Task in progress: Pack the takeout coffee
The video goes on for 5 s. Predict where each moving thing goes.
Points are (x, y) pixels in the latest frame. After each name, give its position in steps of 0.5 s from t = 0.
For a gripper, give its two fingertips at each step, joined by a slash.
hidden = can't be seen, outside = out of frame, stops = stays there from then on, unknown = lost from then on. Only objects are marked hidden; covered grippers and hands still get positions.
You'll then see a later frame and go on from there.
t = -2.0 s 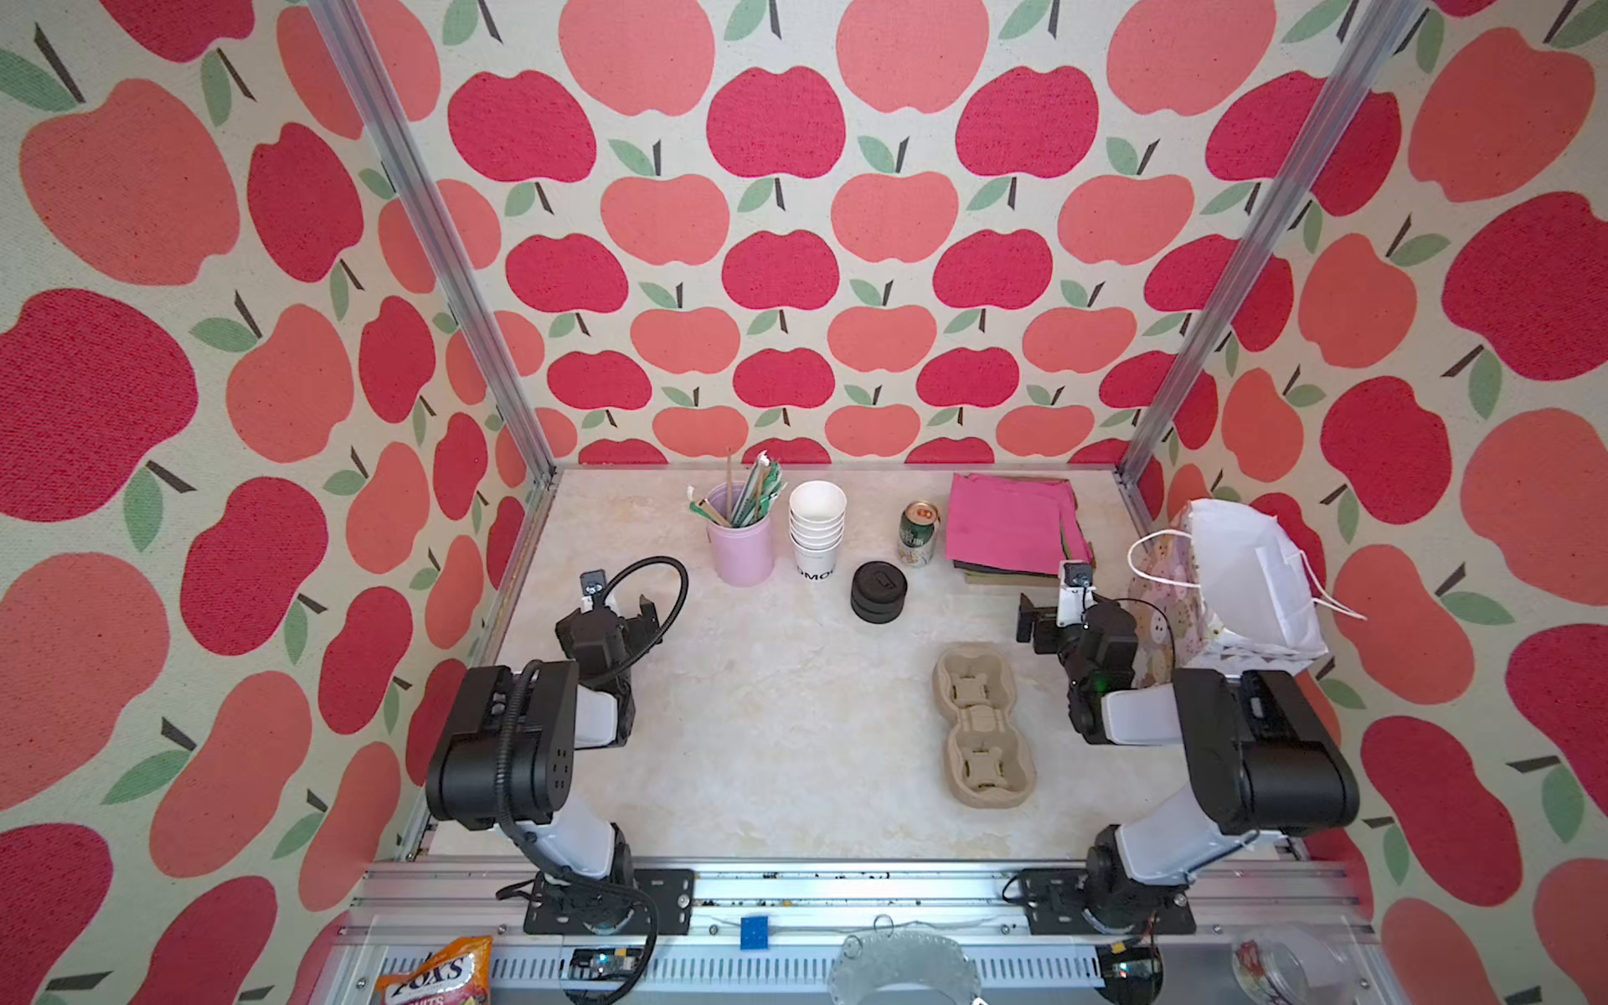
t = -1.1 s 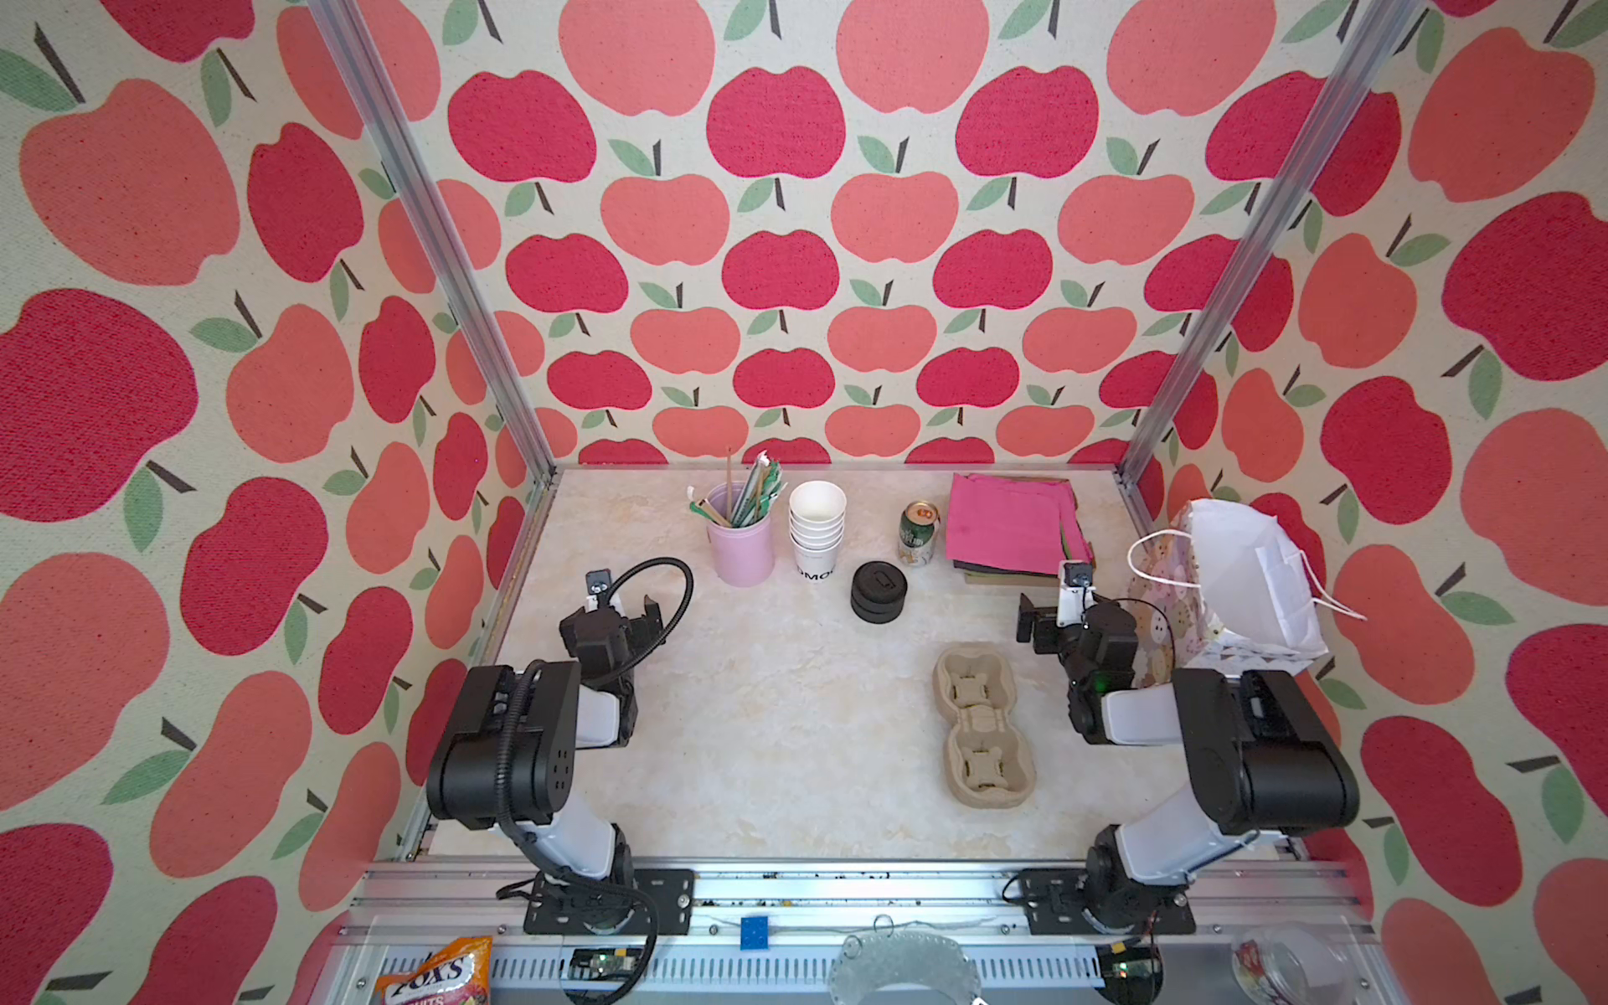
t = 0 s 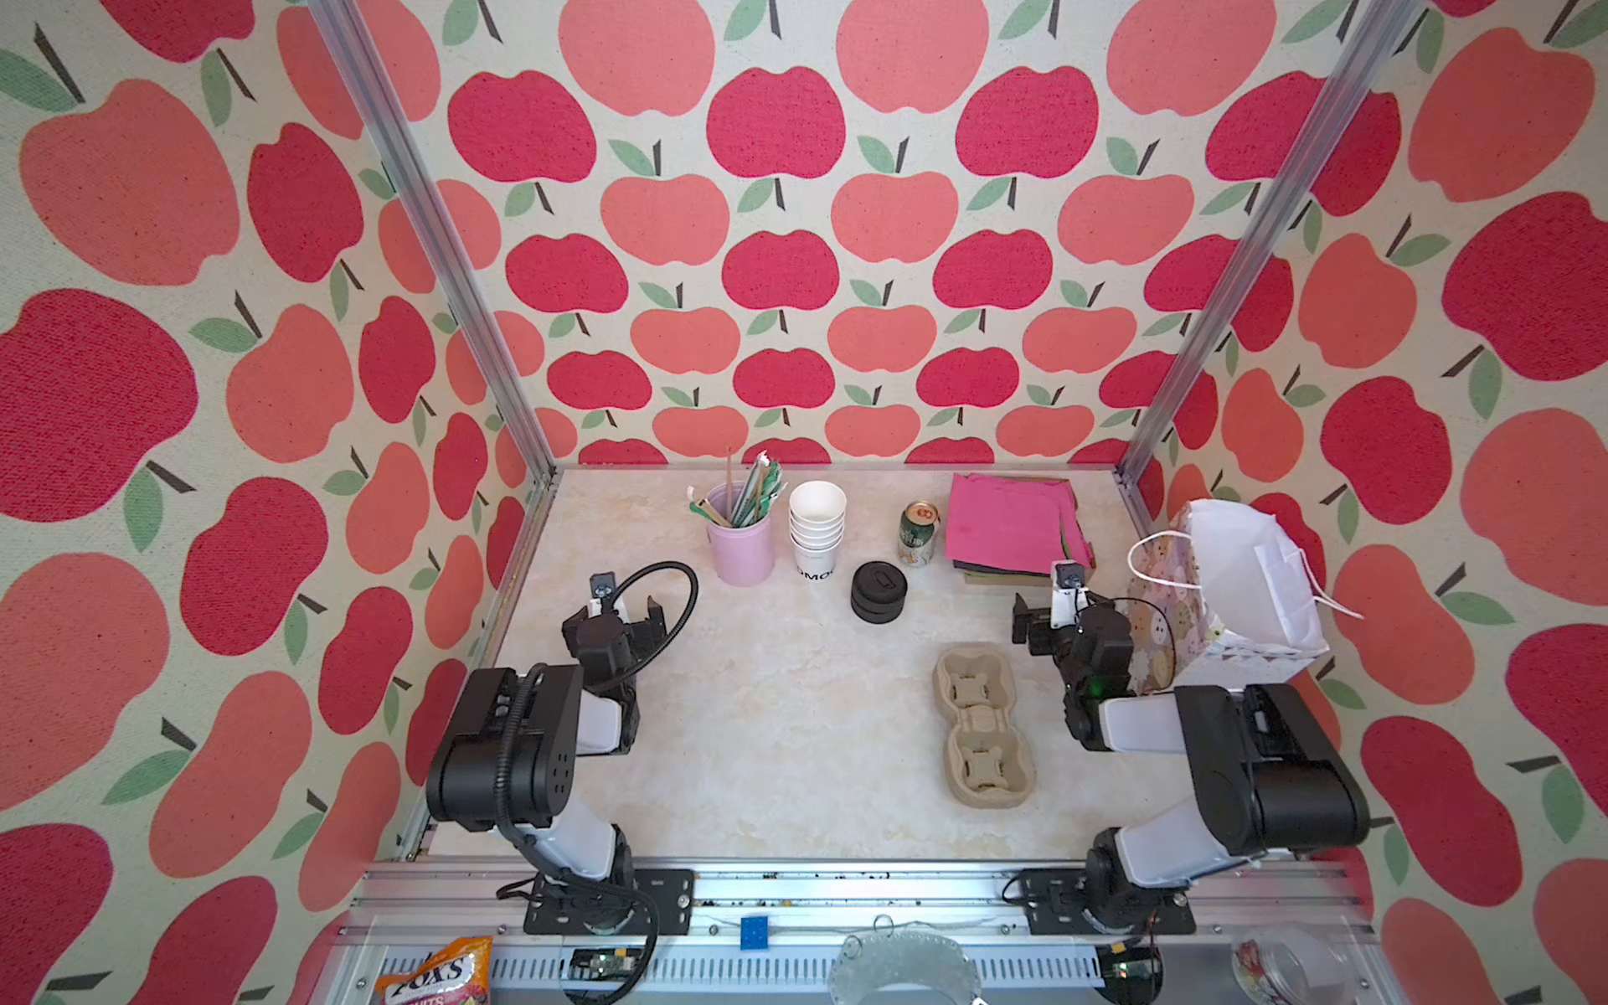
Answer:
white paper cup: (817, 513) (817, 513) (817, 513) (817, 513) (817, 513) (817, 513) (817, 513) (812, 502) (819, 470) (832, 487) (844, 588)
left gripper: (585, 603)/(653, 598) (588, 553)/(668, 553) (653, 560)/(722, 562) (701, 567)/(761, 575) (707, 572)/(762, 582) stops
right gripper: (1018, 595)/(1085, 595) (995, 528)/(1070, 515) (911, 497)/(963, 483) (849, 472)/(874, 459) (835, 489)/(847, 479) (837, 505)/(844, 500) (837, 505)/(842, 502) (834, 492)/(839, 490) (844, 455)/(851, 451) (855, 469)/(864, 465) (863, 568)/(871, 561)

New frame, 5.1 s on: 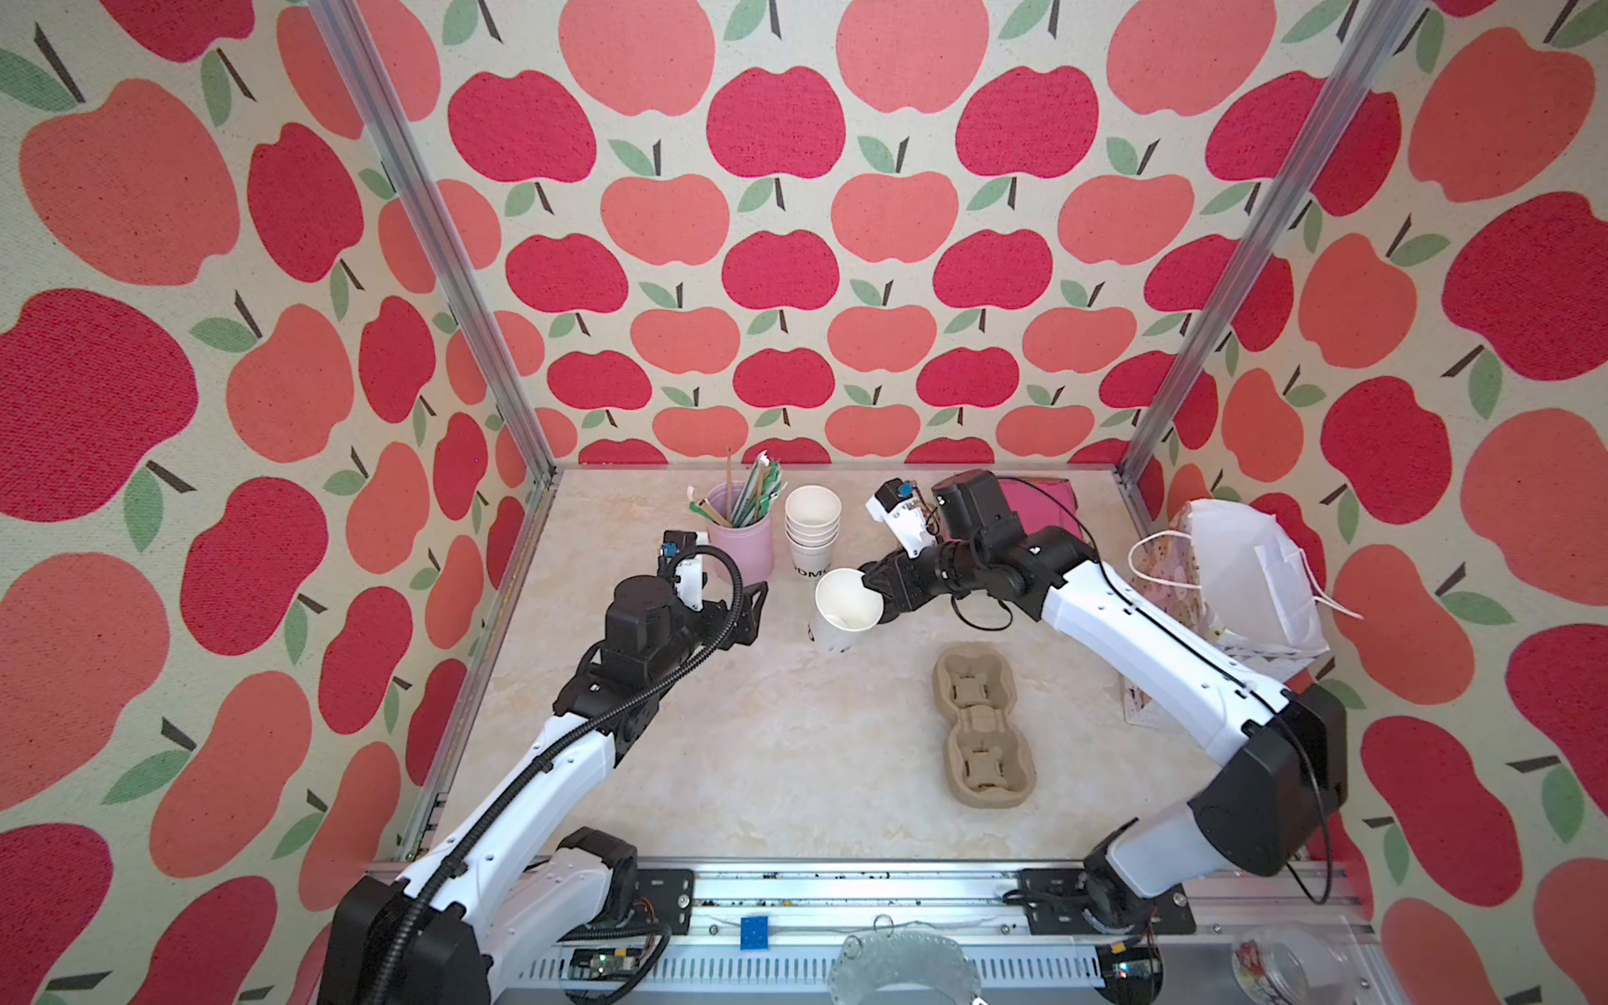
white paper cup: (847, 608) (839, 653) (831, 677) stops
left gripper: (713, 575)/(766, 585) (754, 606)/(791, 616) (782, 622)/(810, 646) (796, 645)/(816, 665) (793, 639)/(812, 659) (787, 621)/(812, 639) stops
right gripper: (864, 588)/(872, 580) (854, 631)/(864, 623) (846, 654)/(853, 646) (839, 654)/(849, 647) (830, 638)/(853, 633) (849, 589)/(872, 597) (857, 563)/(881, 578) stops

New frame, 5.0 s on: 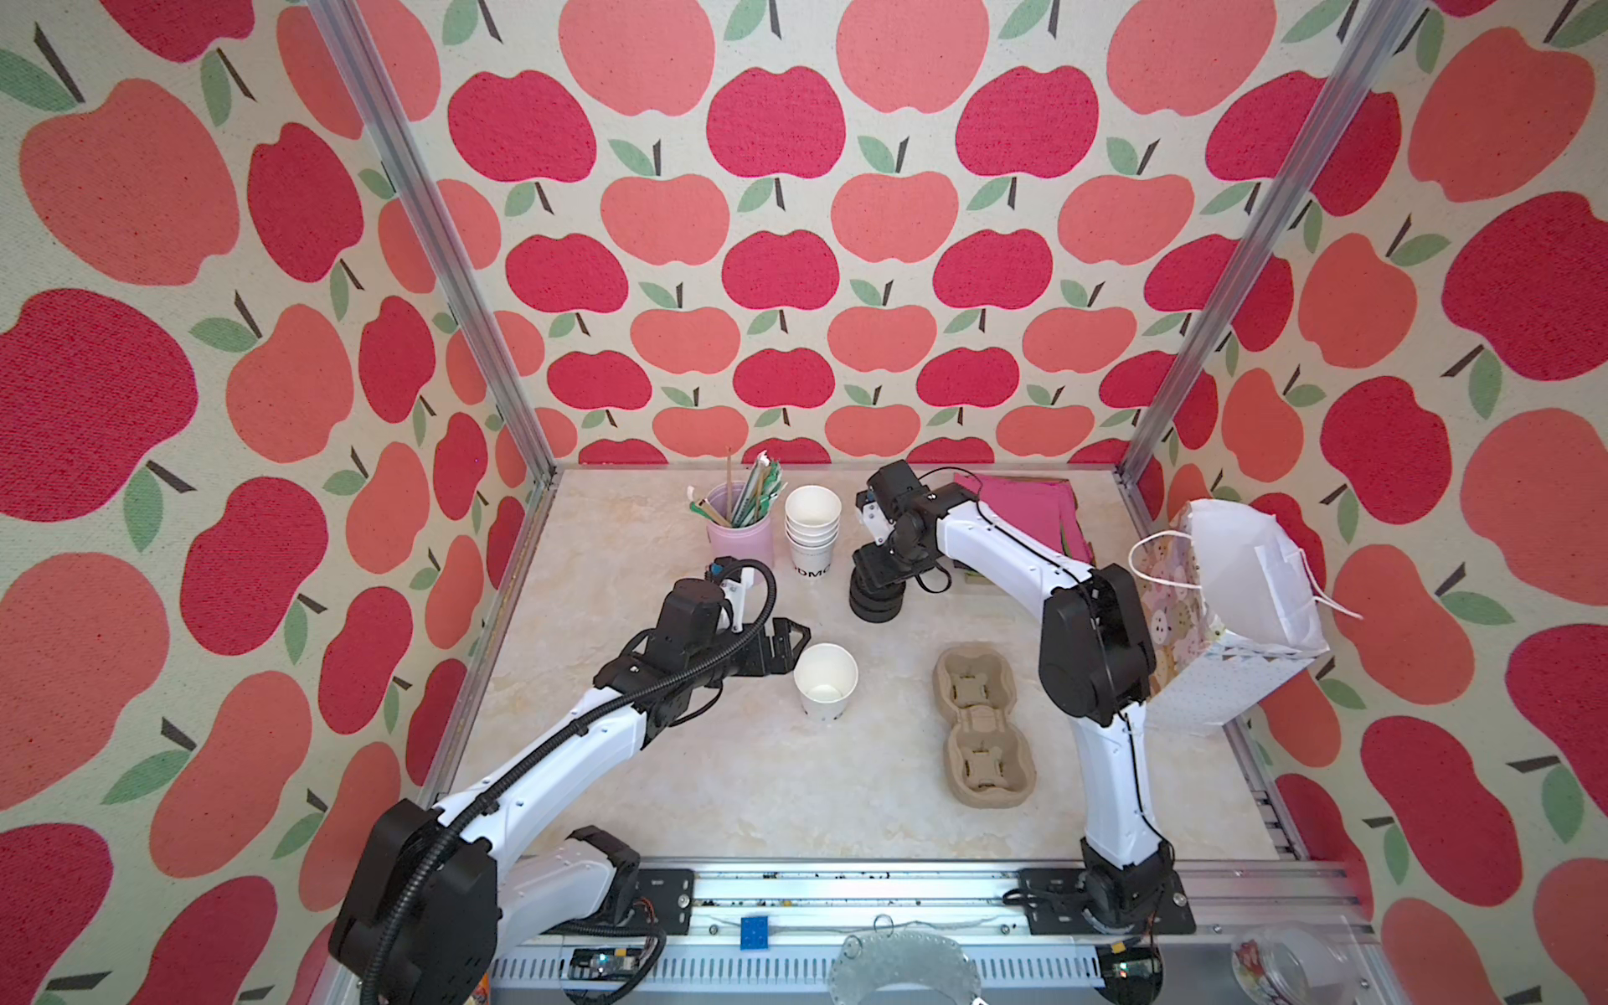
black cup lid: (877, 583) (877, 580) (876, 580) (875, 580) (878, 580) (879, 576) (881, 561) (873, 577) (857, 626) (840, 675) (840, 672)
right gripper: (854, 568)/(879, 583) (857, 563)/(879, 580) (854, 566)/(879, 583) (848, 574)/(879, 589) (847, 575)/(877, 590) (852, 570)/(879, 585) (859, 551)/(885, 567) (856, 567)/(882, 586) (846, 616)/(872, 638) (835, 665)/(862, 690) (833, 662)/(861, 687)

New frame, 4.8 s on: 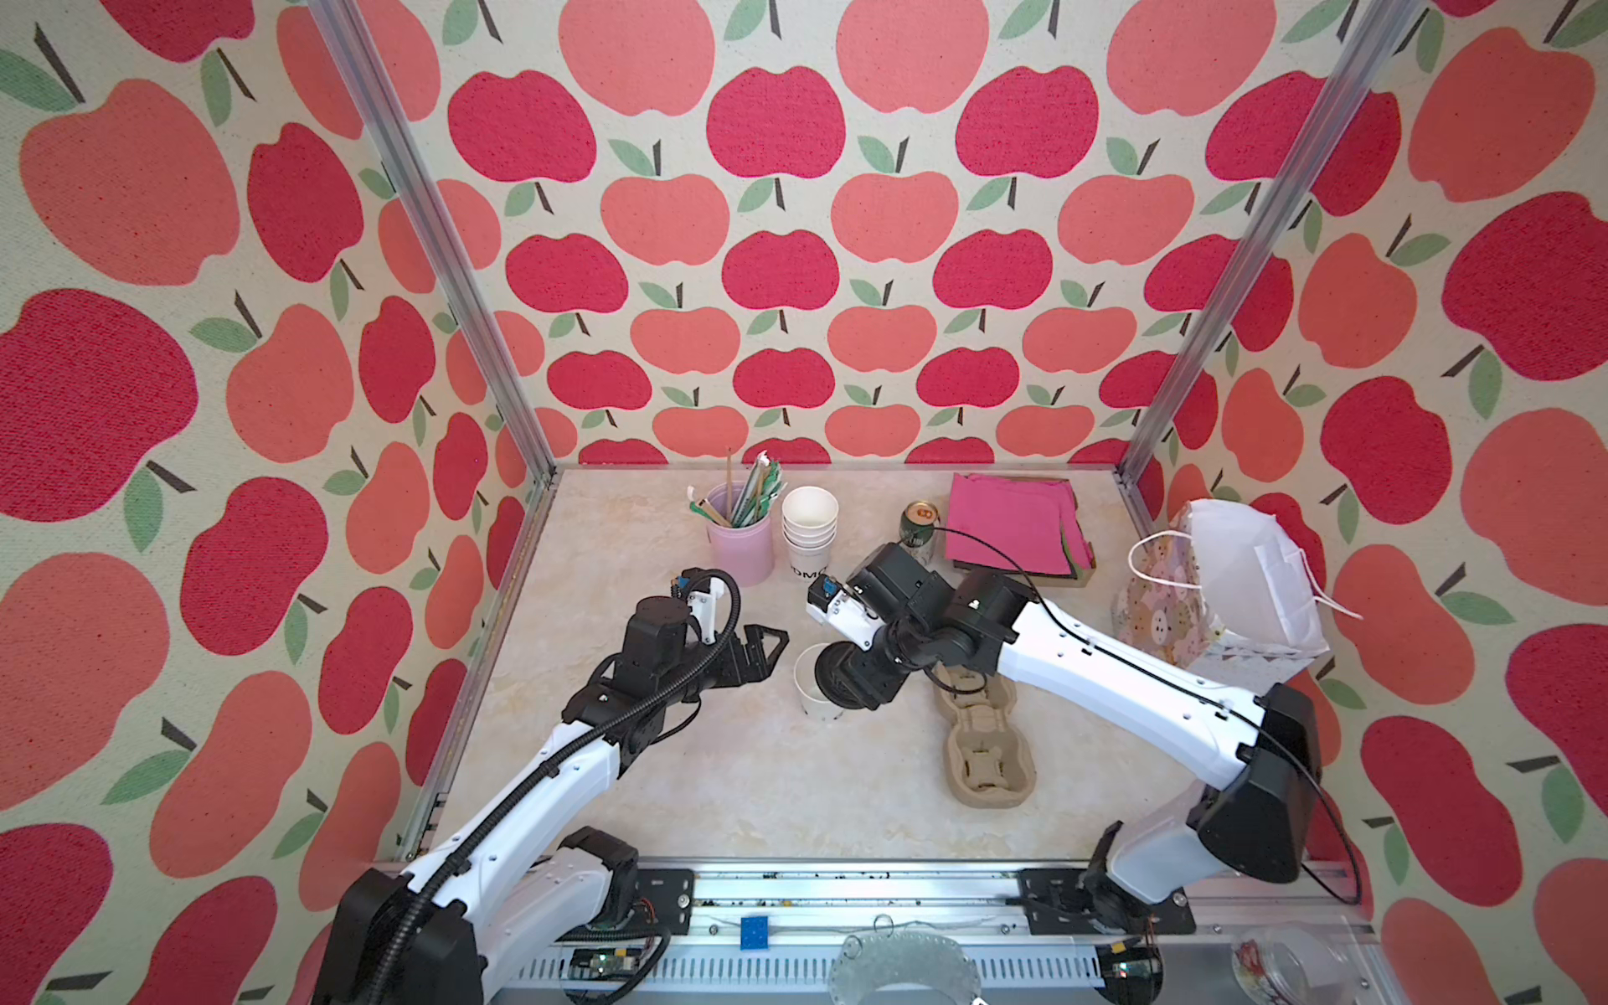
left gripper: (756, 623)/(789, 636) (759, 626)/(792, 641) (763, 630)/(794, 645) (764, 631)/(794, 647) (764, 631)/(794, 648) (771, 637)/(797, 655) (777, 644)/(799, 662) (779, 647)/(799, 665) (780, 645)/(800, 663) (781, 637)/(803, 655) (796, 636)/(809, 659)
right gripper: (839, 663)/(867, 688) (826, 660)/(855, 685) (818, 658)/(846, 683) (815, 658)/(842, 683) stops

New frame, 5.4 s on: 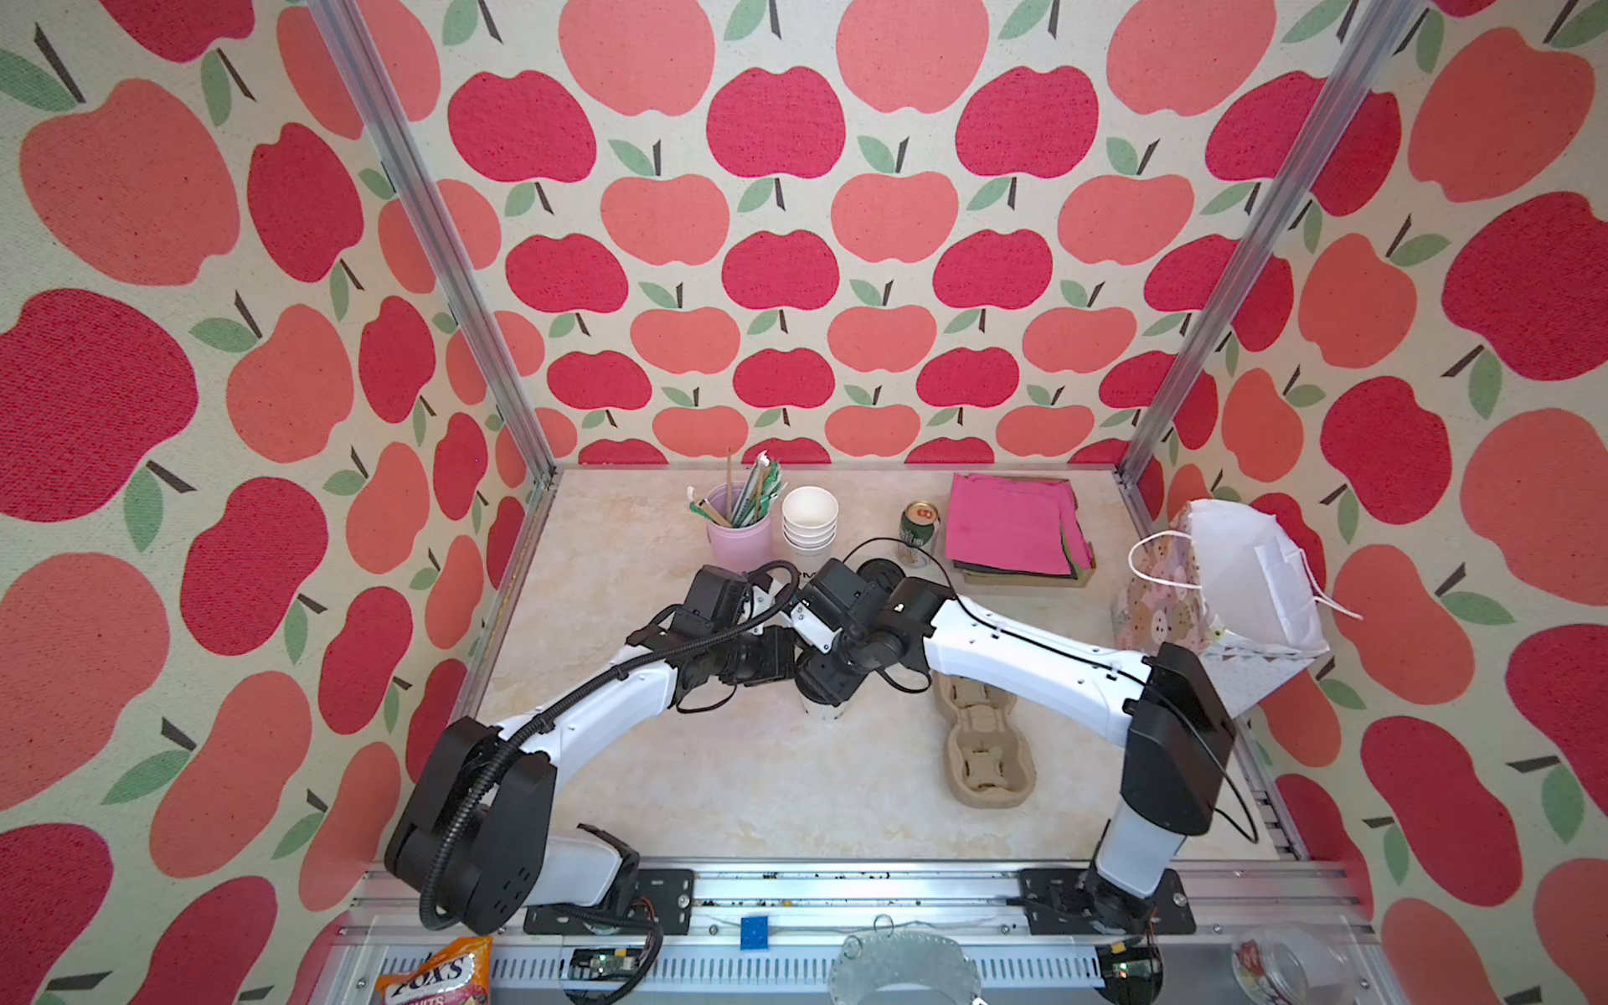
right gripper: (807, 663)/(834, 691) (807, 662)/(834, 690) (807, 662)/(834, 689) (807, 663)/(834, 691) (813, 660)/(840, 688) (829, 652)/(853, 682) (844, 643)/(867, 676) stops

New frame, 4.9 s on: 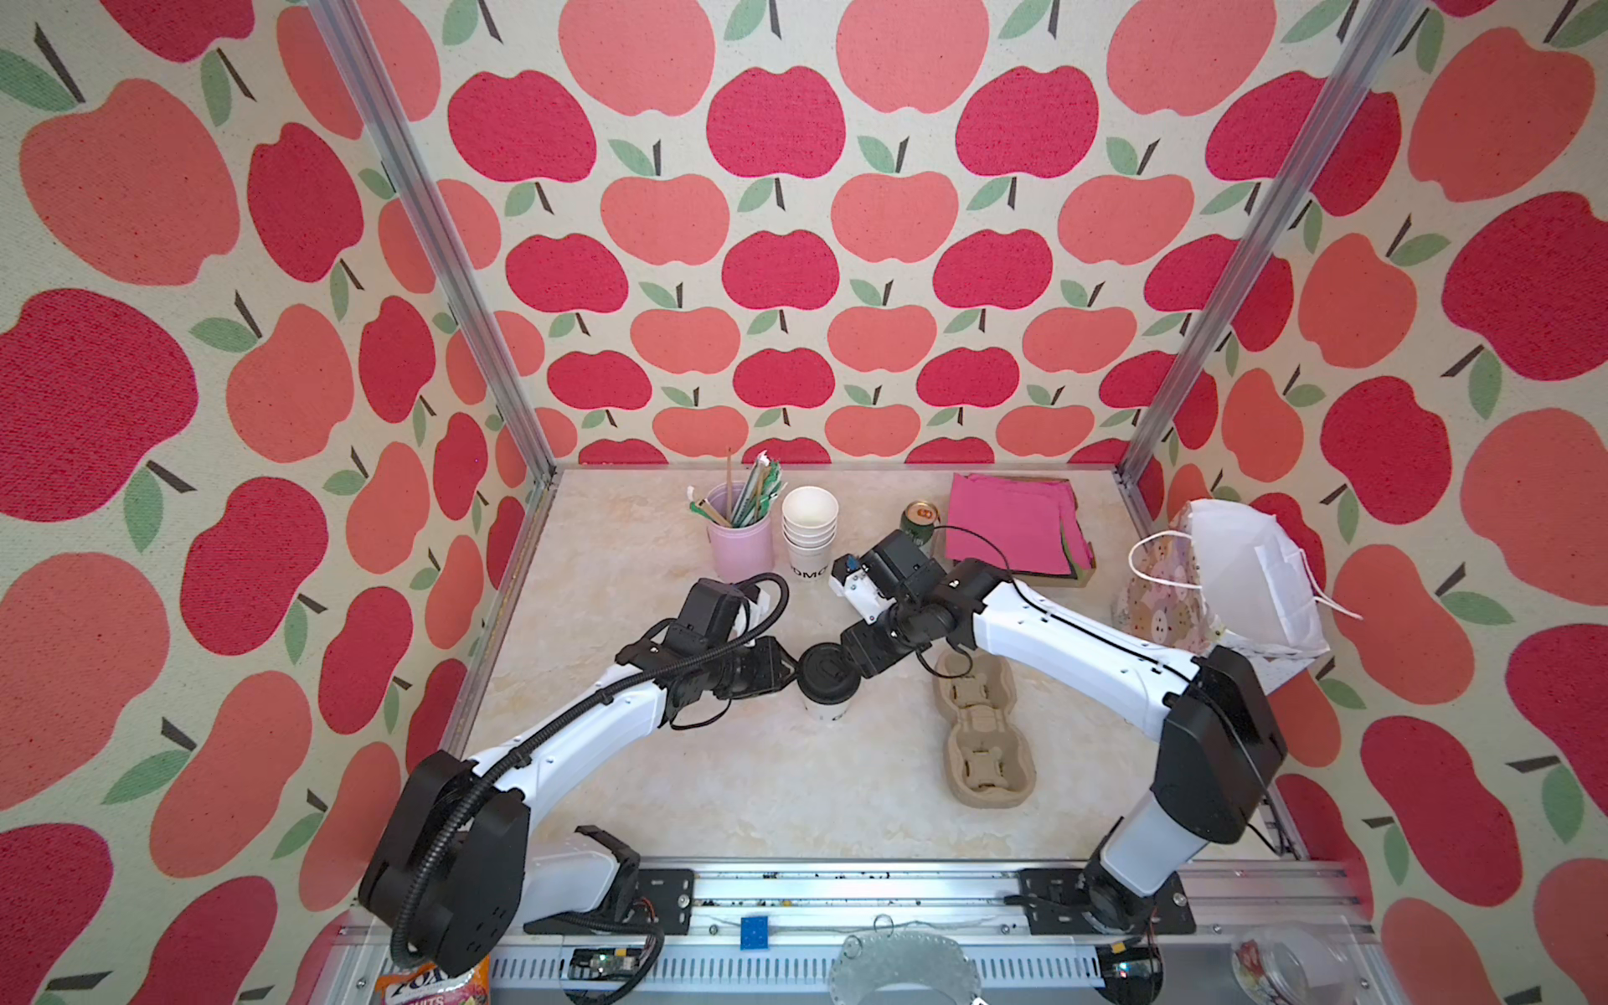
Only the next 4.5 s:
white paper cup: (827, 683) (829, 686) (832, 686) (832, 686) (832, 686) (844, 676) (864, 660) (884, 645) (918, 614) (941, 592)
black cup lid: (827, 673) (827, 676) (832, 676) (832, 676) (832, 677) (844, 668) (864, 650) (884, 633) (919, 601) (943, 579)
left gripper: (791, 651)/(801, 673) (791, 651)/(801, 671) (795, 643)/(806, 661) (750, 618)/(774, 637) (725, 611)/(754, 630) stops
right gripper: (842, 641)/(864, 673) (829, 626)/(852, 658) (828, 622)/(850, 653) (819, 648)/(849, 679) (810, 663)/(845, 696) (818, 656)/(856, 689) (837, 640)/(876, 669) (857, 624)/(896, 649) (891, 592)/(933, 615) (916, 571)/(960, 589)

